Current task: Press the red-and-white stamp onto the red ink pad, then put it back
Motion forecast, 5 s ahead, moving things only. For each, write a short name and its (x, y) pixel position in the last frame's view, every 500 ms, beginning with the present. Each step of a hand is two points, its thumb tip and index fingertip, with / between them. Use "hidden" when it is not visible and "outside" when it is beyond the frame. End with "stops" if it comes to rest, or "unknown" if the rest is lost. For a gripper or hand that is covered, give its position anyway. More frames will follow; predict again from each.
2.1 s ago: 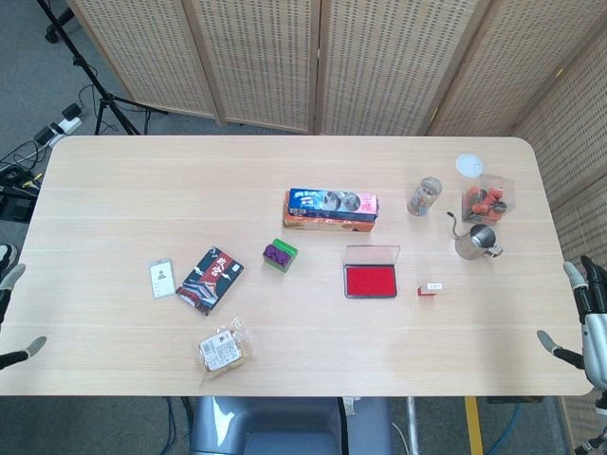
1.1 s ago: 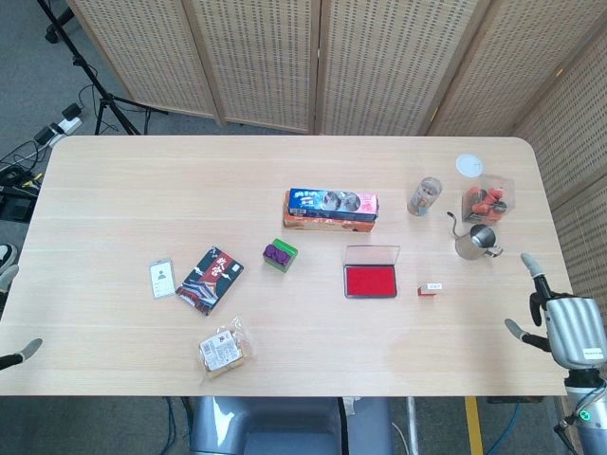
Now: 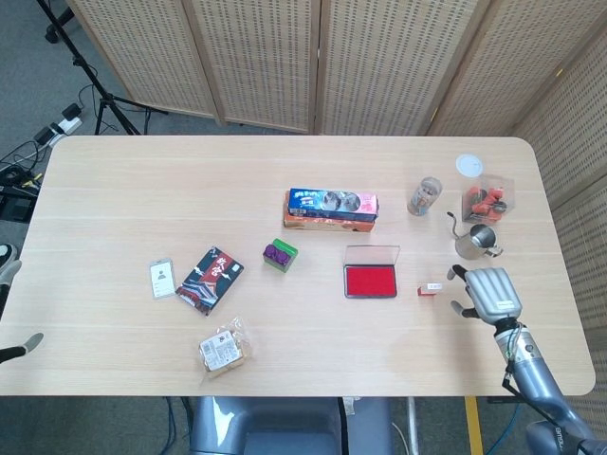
red-and-white stamp: (430, 289) (430, 289) (430, 289) (430, 289) (429, 289) (428, 288) (418, 281) (383, 272) (358, 275) (363, 276) (367, 280)
right robot hand: (452, 302)/(449, 277) (442, 297)/(439, 276) (436, 295)/(433, 276) (435, 294)/(431, 276) (433, 292)/(430, 279) (429, 289)/(427, 281) (420, 283)/(417, 274) (385, 274)/(380, 265) (358, 276)/(351, 266) (362, 277)/(356, 268) (367, 281)/(360, 271)

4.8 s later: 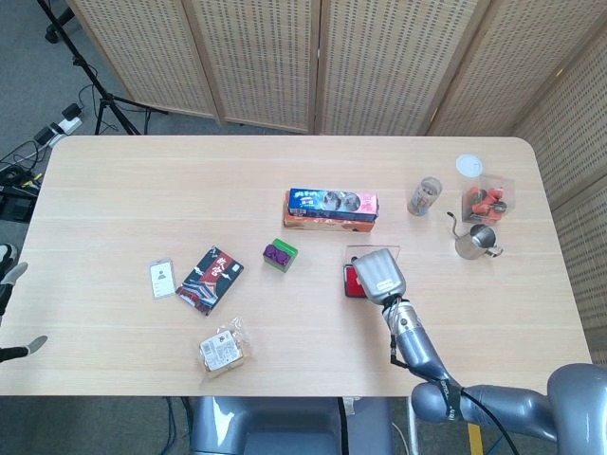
red-and-white stamp: (366, 279) (369, 282) (369, 282) (375, 281) (389, 266) (417, 272) (422, 279) (423, 280) (424, 280) stops
left robot hand: (46, 337)/(27, 264) (46, 337)/(27, 264) (47, 337)/(27, 265) (46, 339)/(27, 265) (46, 339)/(27, 265) (48, 339)/(29, 266) (51, 341)/(33, 268) stops
right robot hand: (365, 280)/(358, 270) (370, 282)/(363, 273) (370, 282)/(363, 274) (375, 282)/(369, 273) (389, 269)/(384, 260) (416, 273)/(413, 264) (424, 279)/(421, 271) (425, 281)/(422, 273) (426, 282)/(423, 274) (429, 282)/(424, 272) (428, 282)/(422, 267)

